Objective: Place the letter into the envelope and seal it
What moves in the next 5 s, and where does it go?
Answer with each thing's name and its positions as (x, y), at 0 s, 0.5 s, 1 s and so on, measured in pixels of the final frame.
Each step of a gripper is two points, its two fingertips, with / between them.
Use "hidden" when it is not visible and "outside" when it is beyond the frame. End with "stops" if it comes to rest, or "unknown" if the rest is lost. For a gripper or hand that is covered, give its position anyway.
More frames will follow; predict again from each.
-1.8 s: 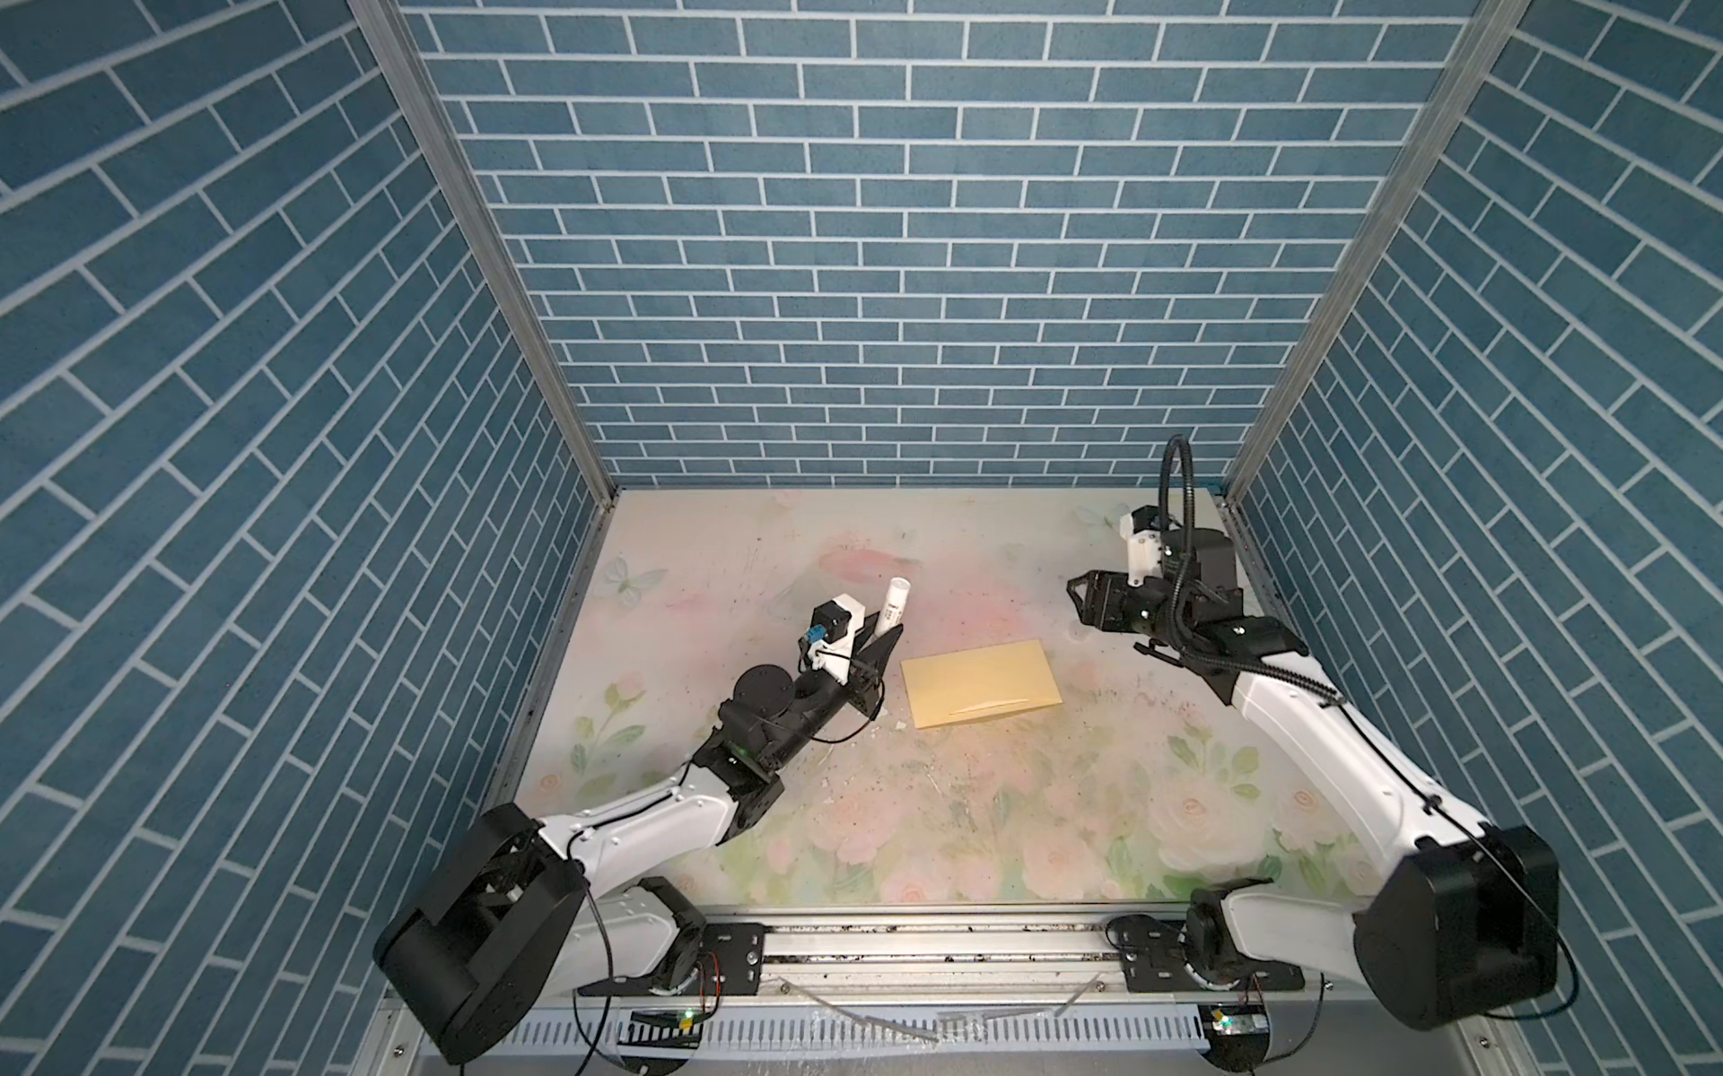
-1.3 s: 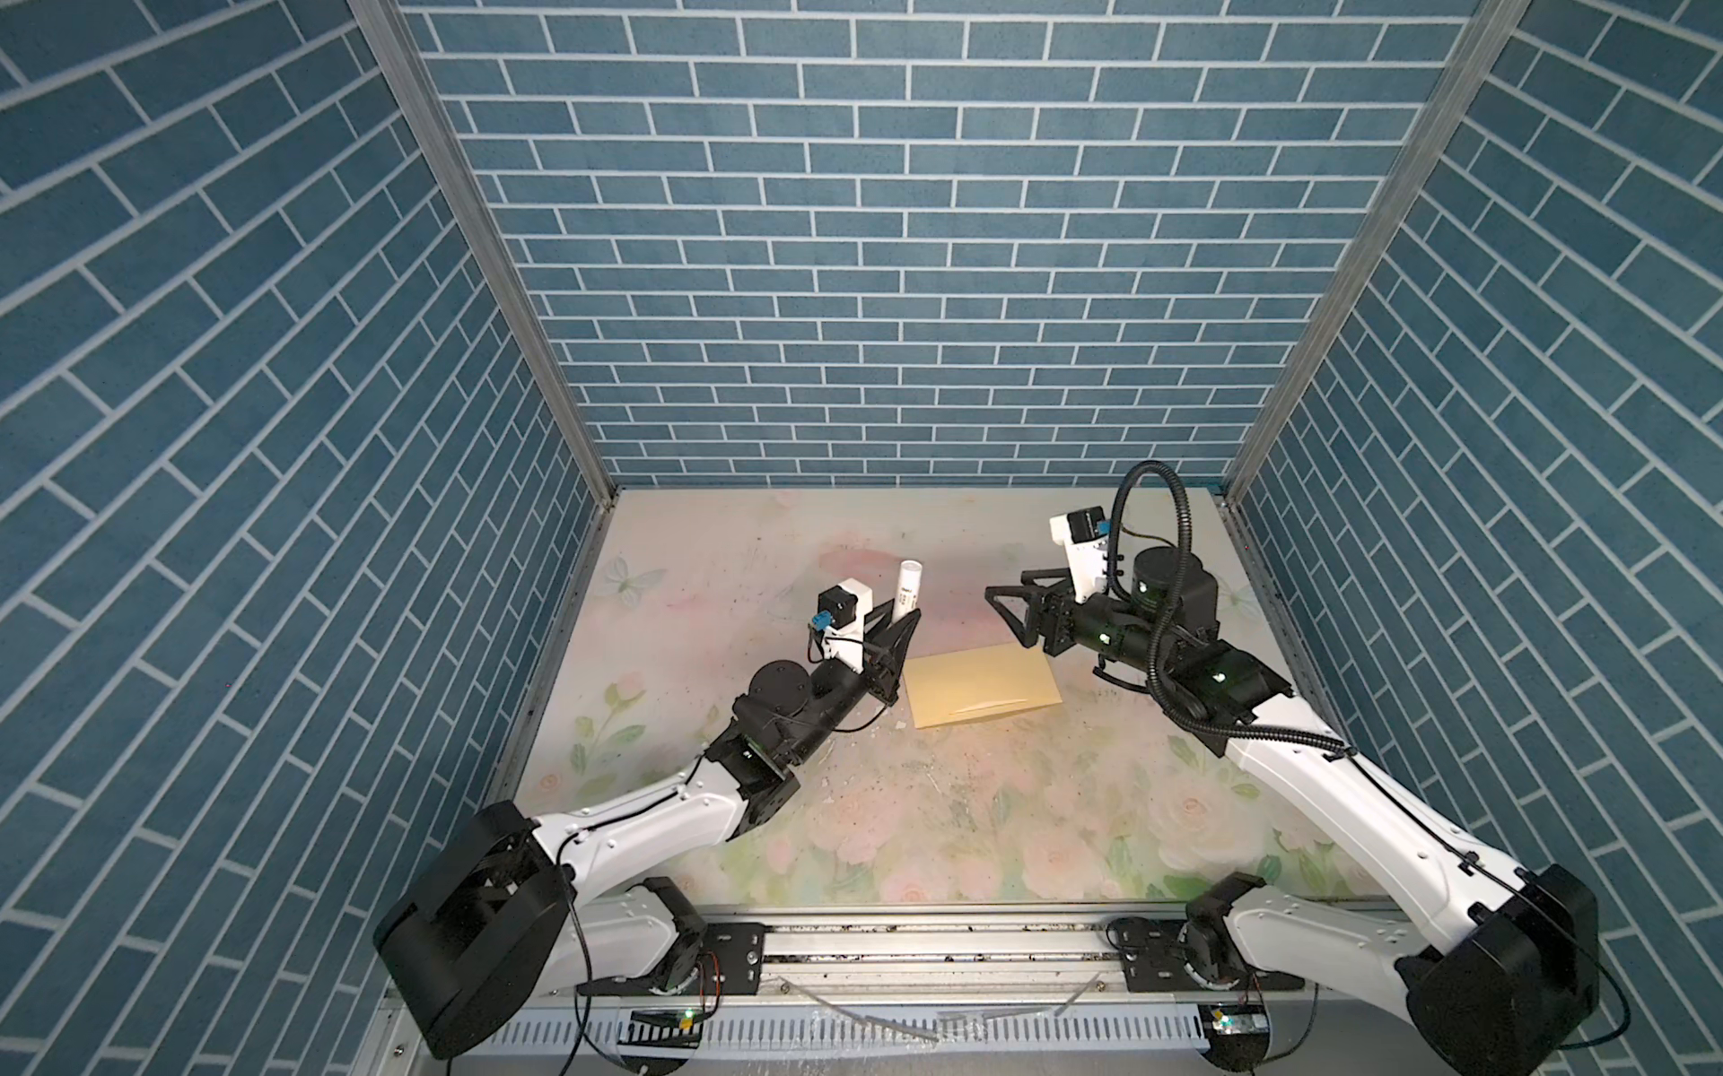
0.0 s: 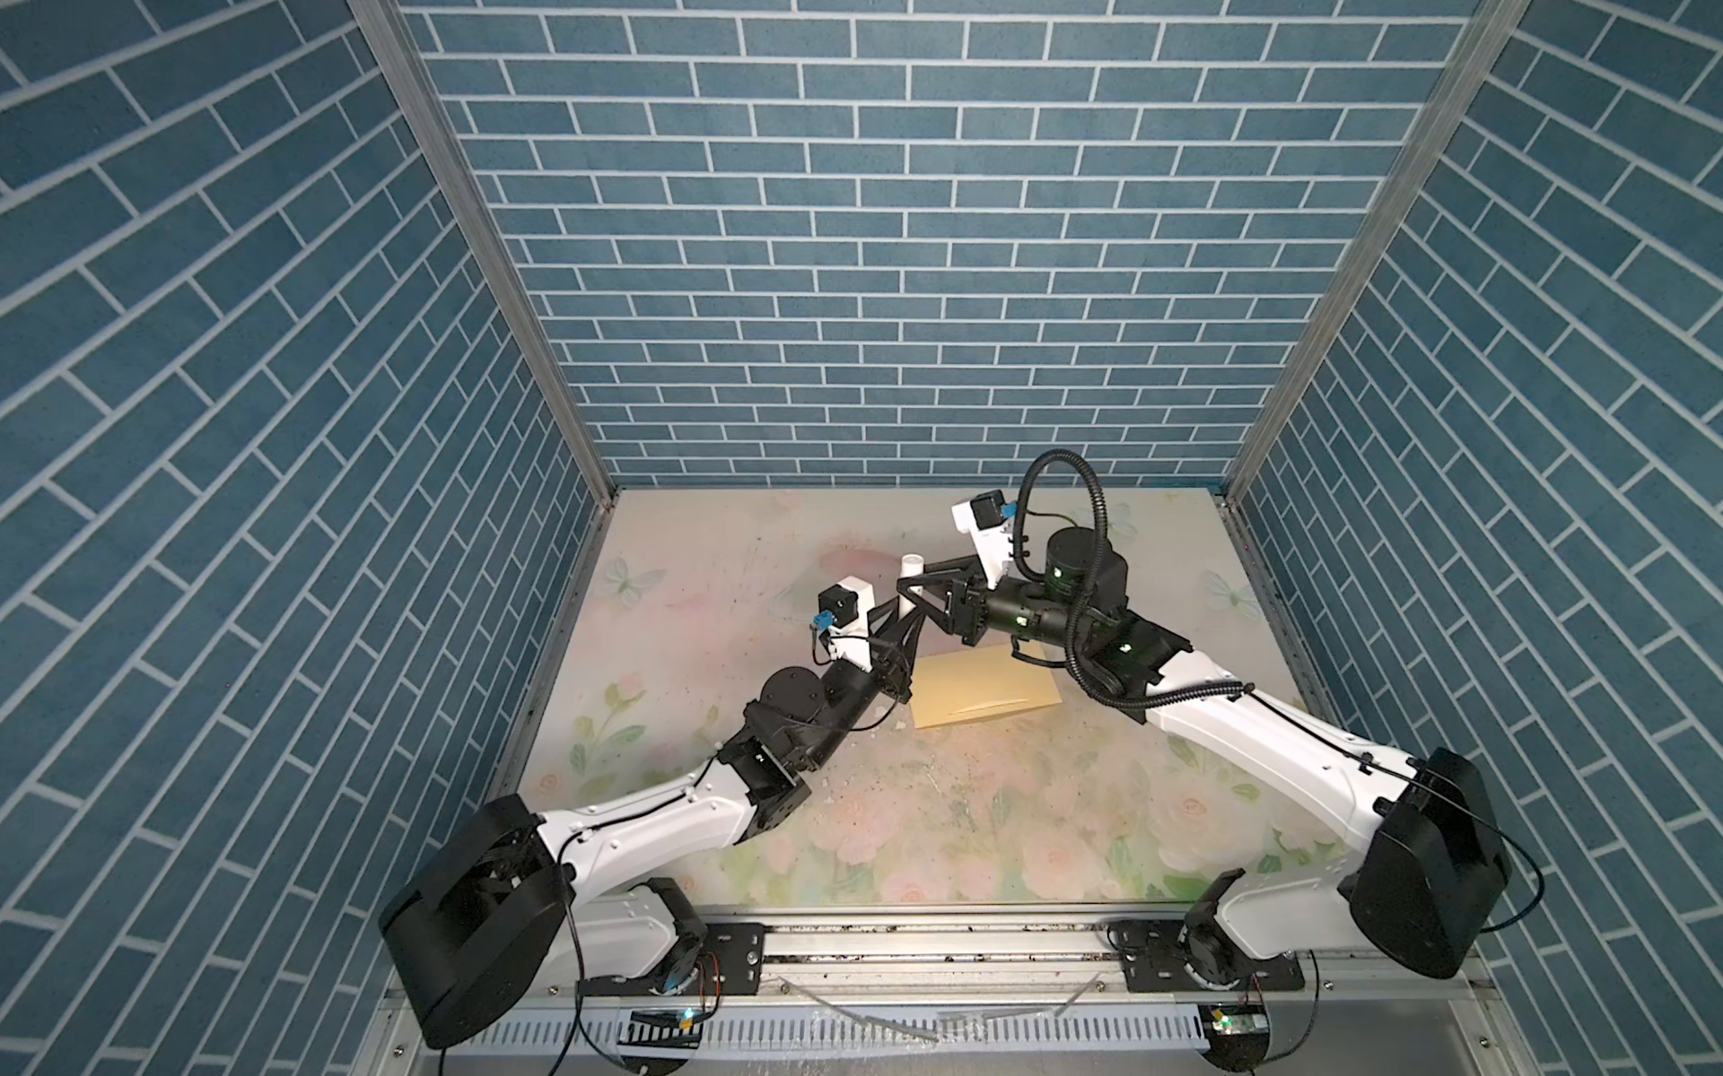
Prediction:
white glue stick: (910, 592) (917, 603) (957, 620) (960, 641) (952, 650) (949, 649) (944, 639) (921, 611) (893, 592) stops
robot's left gripper: (909, 599)/(926, 606) (912, 601)/(943, 619) (909, 613)/(944, 662) (941, 643)/(960, 681) (949, 644)/(961, 671) (954, 646)/(962, 664) (955, 644)/(960, 655) (931, 611)/(939, 617) (896, 591)/(906, 590) stops
robot's right gripper: (899, 582)/(910, 573) (900, 589)/(909, 581) (951, 606)/(958, 594) (946, 637)/(949, 624) (935, 645)/(938, 632) (931, 647)/(933, 633) (930, 641)/(933, 627) (950, 628)/(969, 586) (932, 642)/(962, 602) (896, 631)/(923, 599) (901, 618)/(918, 598)

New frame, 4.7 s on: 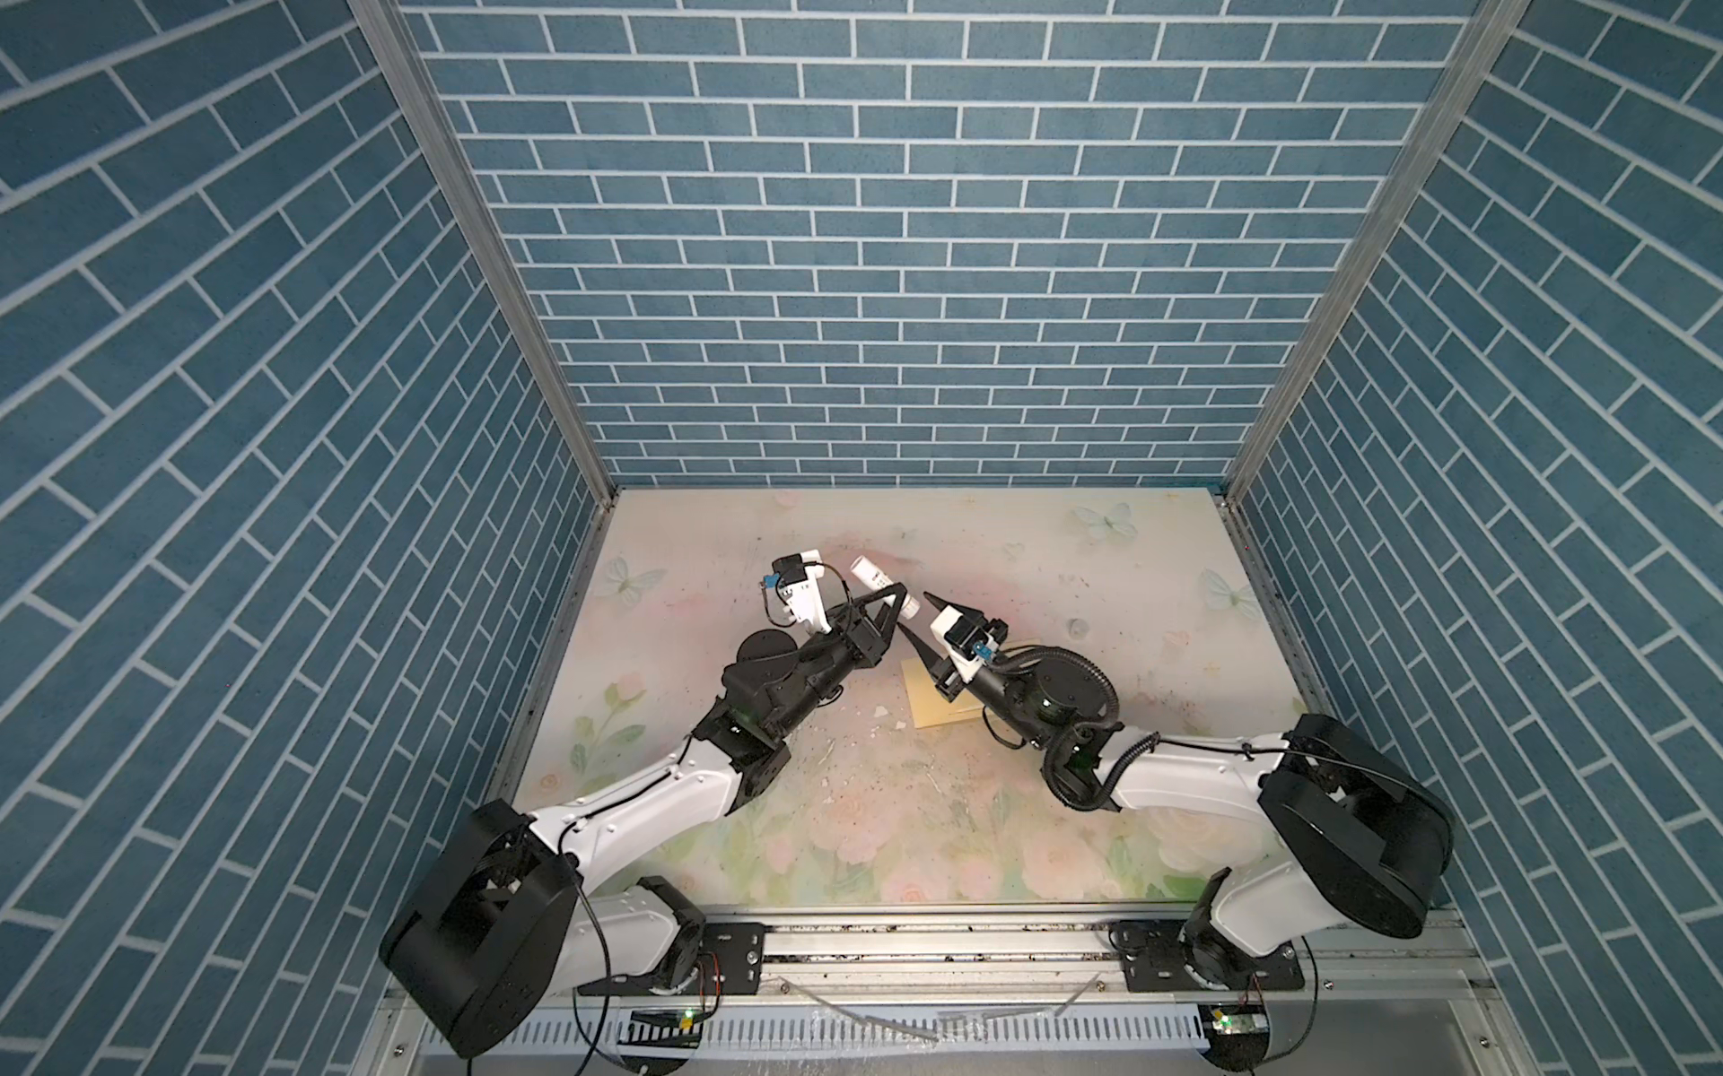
robot's right gripper: (898, 624)/(922, 598) (901, 614)/(914, 599) (898, 617)/(912, 600) (902, 613)/(914, 599) (917, 604)/(923, 593) (930, 607)/(953, 575) (911, 620)/(936, 592) (913, 617)/(929, 599) (912, 615)/(925, 601) (927, 606)/(932, 594) (928, 602)/(931, 588)

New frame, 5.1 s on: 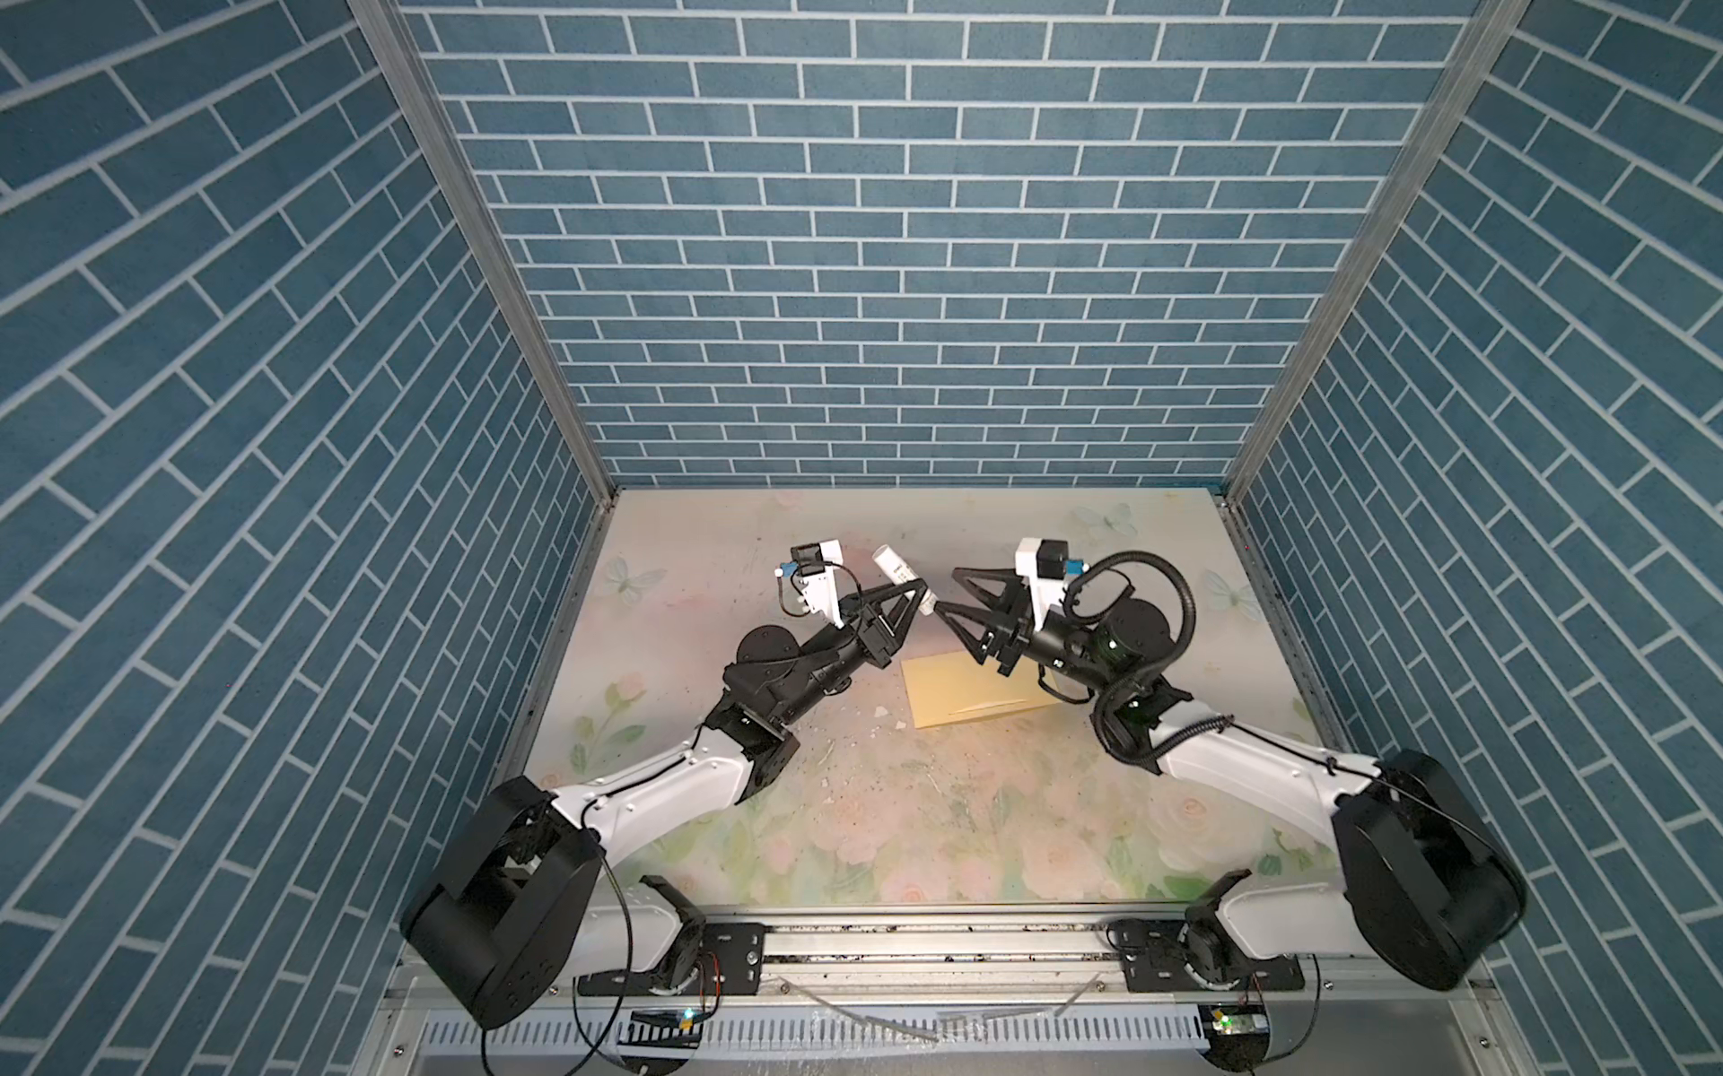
robot's right gripper: (935, 606)/(952, 575) (909, 628)/(942, 592) (919, 612)/(940, 592) (919, 605)/(933, 592) (922, 595)/(931, 583) (918, 586)/(919, 581) (933, 599)/(957, 565) (908, 628)/(935, 599) (911, 606)/(928, 591) (915, 602)/(929, 589) (920, 590)/(925, 581)

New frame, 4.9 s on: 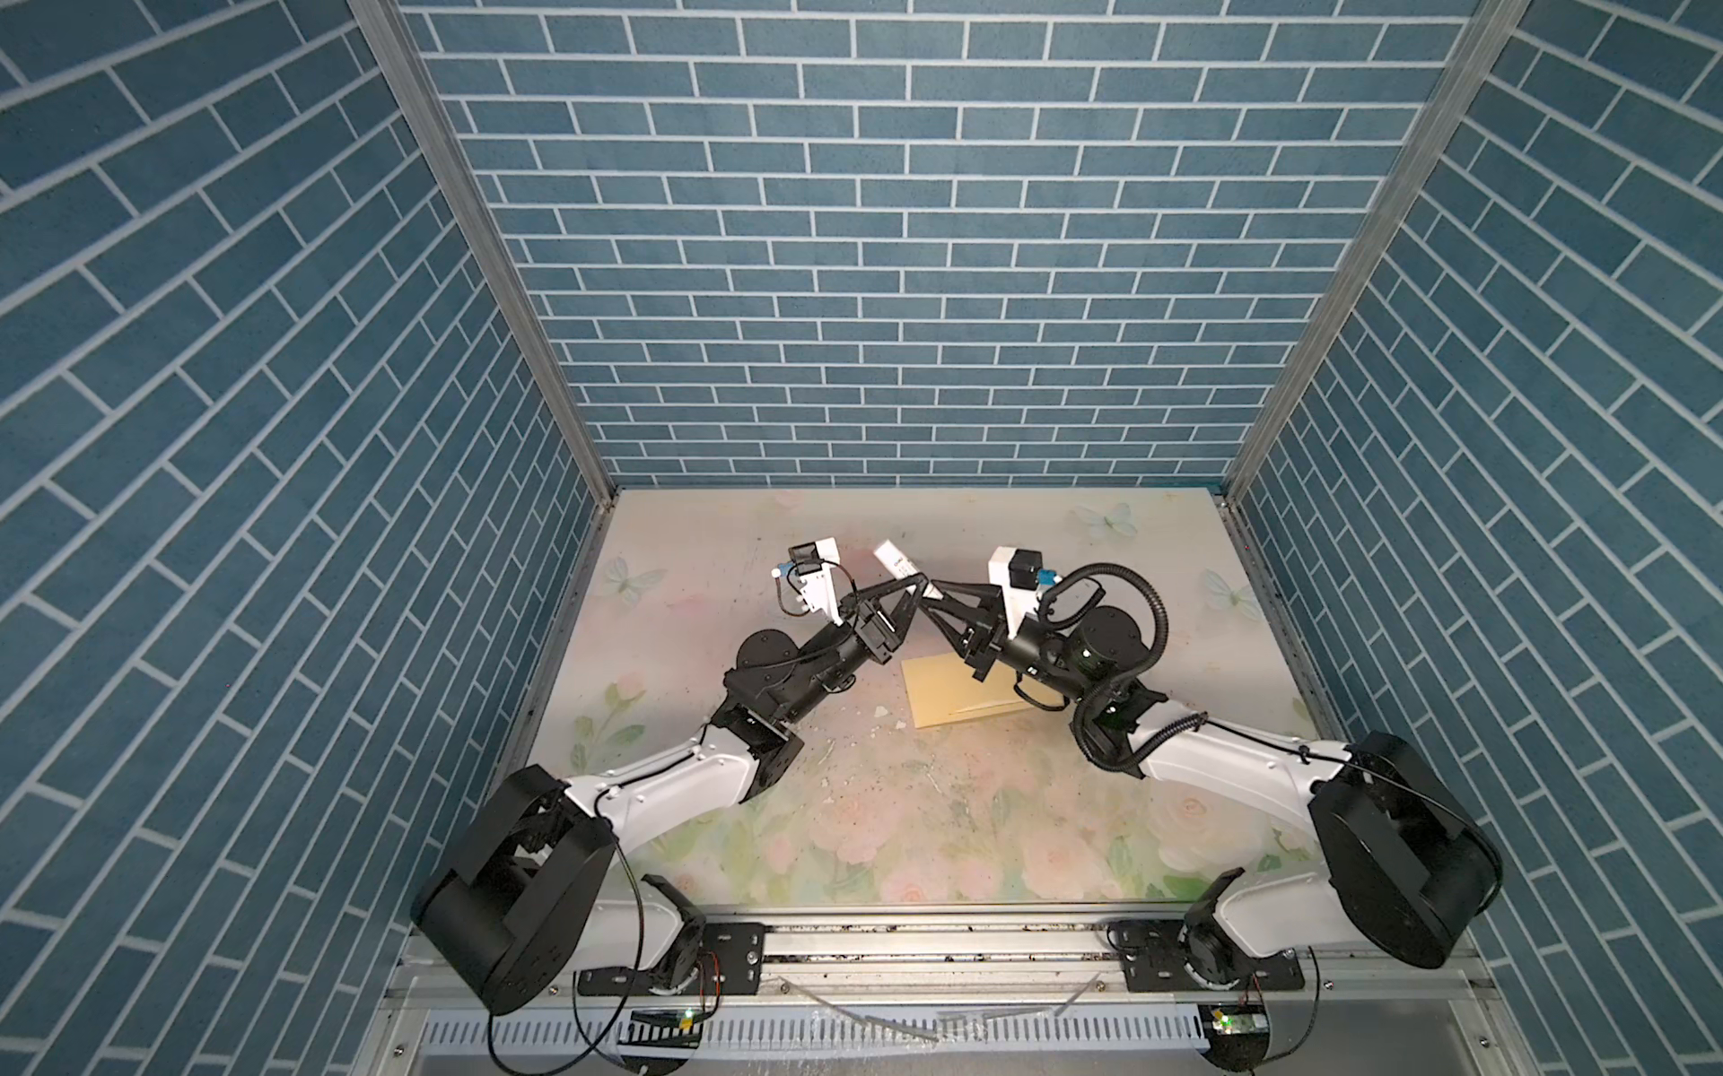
robot's right gripper: (923, 596)/(931, 584) (918, 586)/(919, 580) (921, 626)/(952, 581) (913, 620)/(937, 595) (916, 610)/(929, 597) (926, 599)/(936, 588) (948, 541)/(949, 539) (912, 623)/(947, 580) (912, 619)/(936, 595) (916, 606)/(933, 591) (917, 603)/(931, 591)

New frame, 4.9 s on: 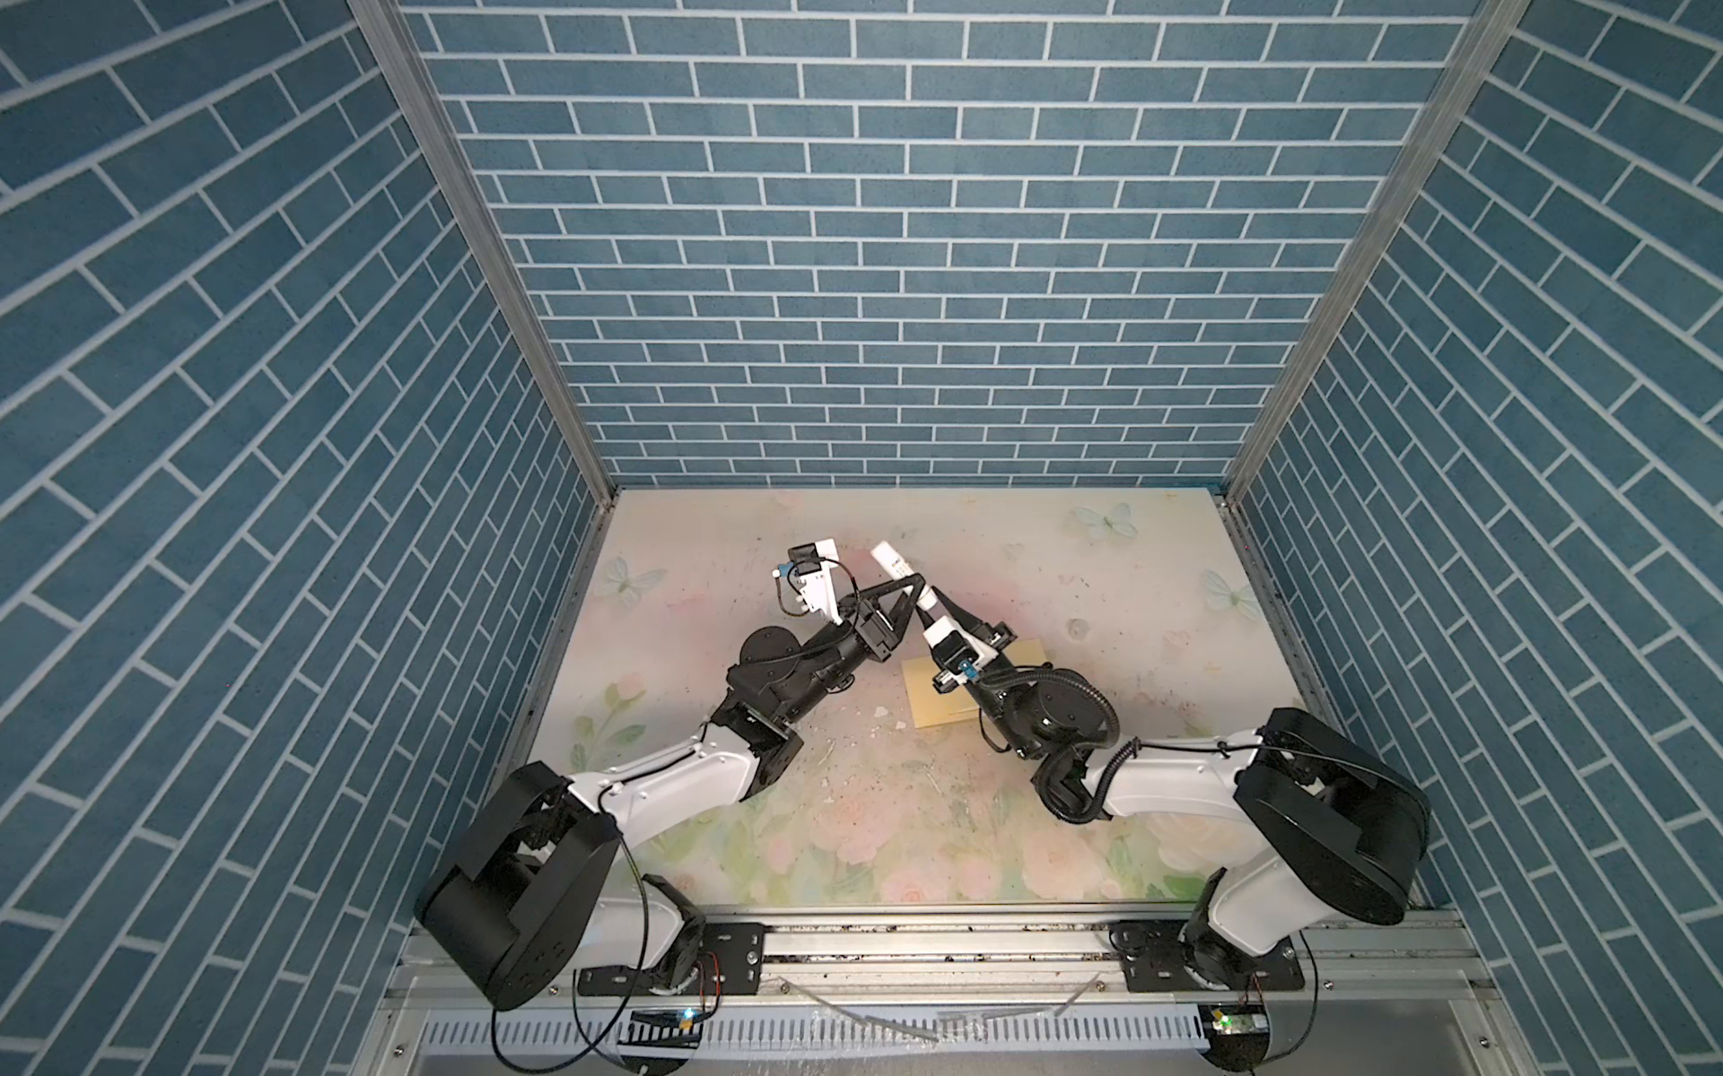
robot's right gripper: (916, 603)/(930, 591) (919, 600)/(930, 587) (914, 593)/(917, 584) (919, 592)/(929, 570) (933, 619)/(971, 575) (930, 623)/(971, 580) (935, 625)/(978, 581) (931, 636)/(957, 604) (926, 628)/(944, 608) (927, 615)/(940, 602) (925, 599)/(937, 589)

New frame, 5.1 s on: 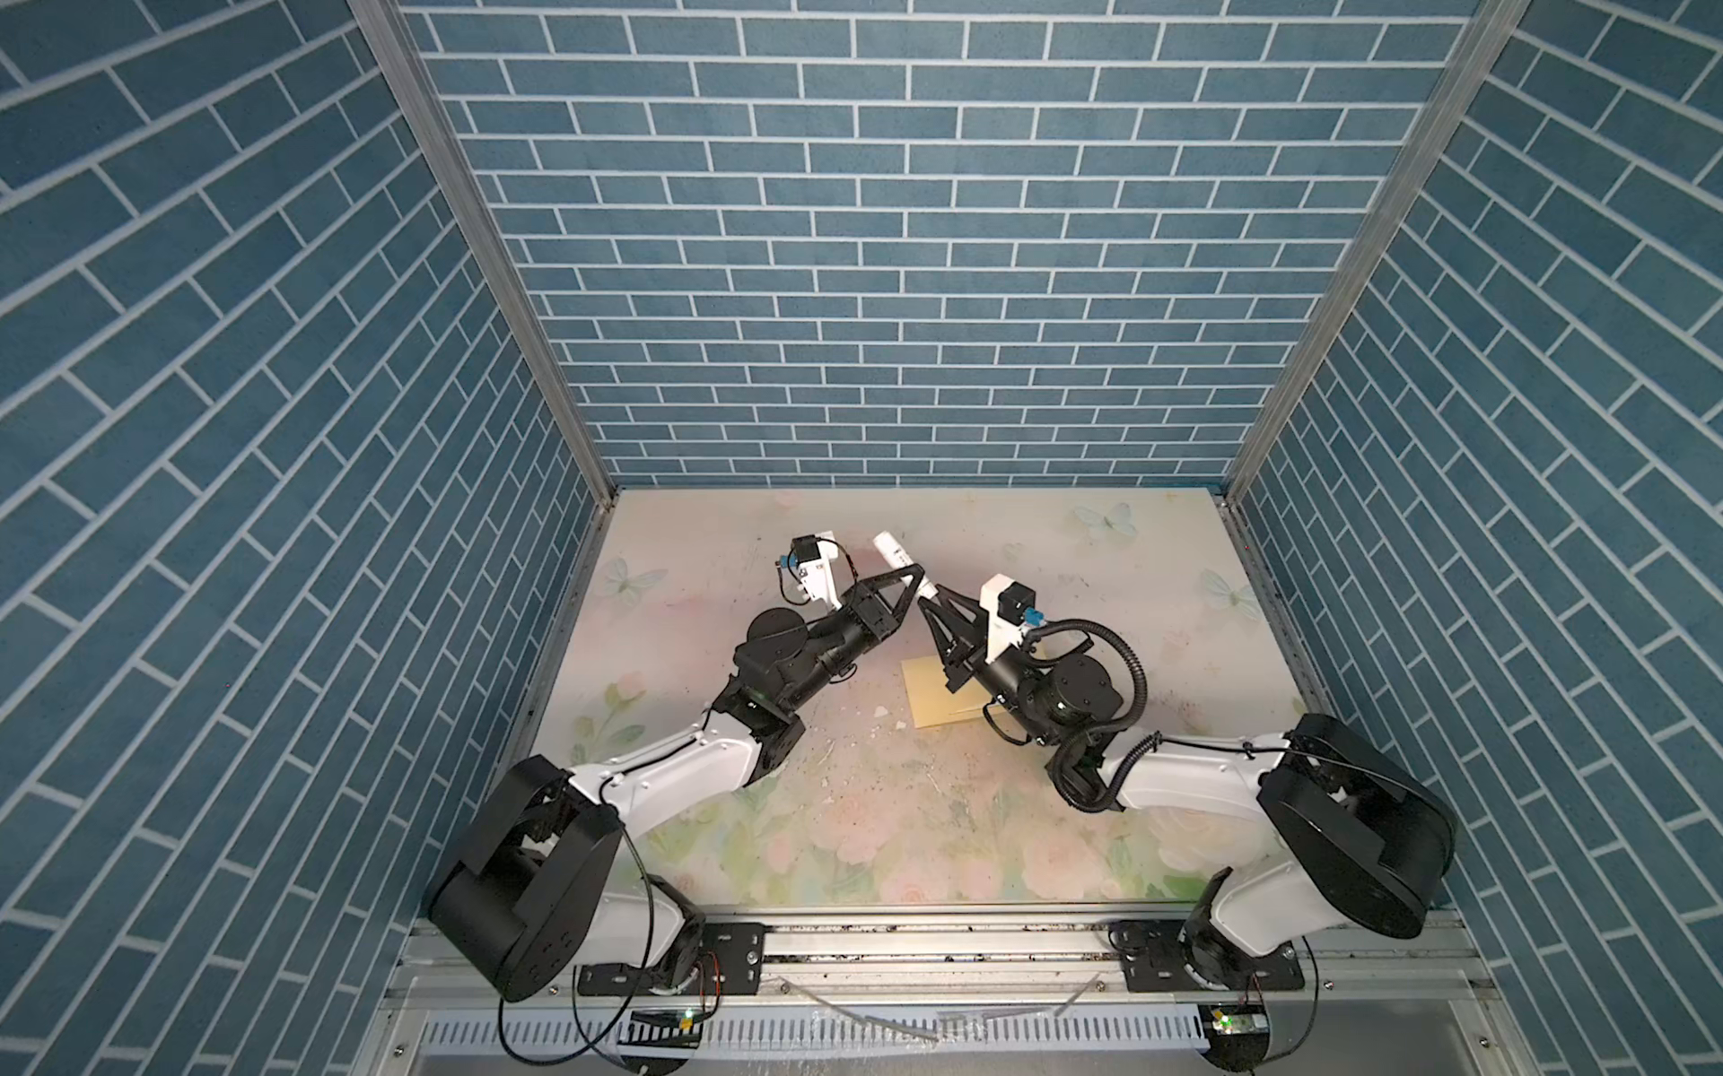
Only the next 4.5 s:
white glue stick: (905, 568) (909, 572) (912, 576) (910, 579) (910, 580) (928, 579) (974, 593) (981, 632) (961, 659) (953, 670)
robot's left gripper: (917, 575)/(922, 571) (923, 580)/(927, 575) (924, 583)/(928, 577) (924, 585)/(928, 579) (923, 585)/(928, 579) (880, 575)/(911, 577) (864, 575)/(915, 633) (937, 619)/(960, 692) (950, 637)/(959, 694) (954, 660)/(956, 680)
robot's right gripper: (924, 597)/(935, 588) (912, 604)/(940, 582) (915, 606)/(946, 583) (912, 604)/(937, 585) (914, 597)/(930, 585) (931, 596)/(947, 584) (988, 600)/(1004, 589) (980, 644)/(993, 634) (965, 670)/(977, 660) (962, 678)/(973, 668)

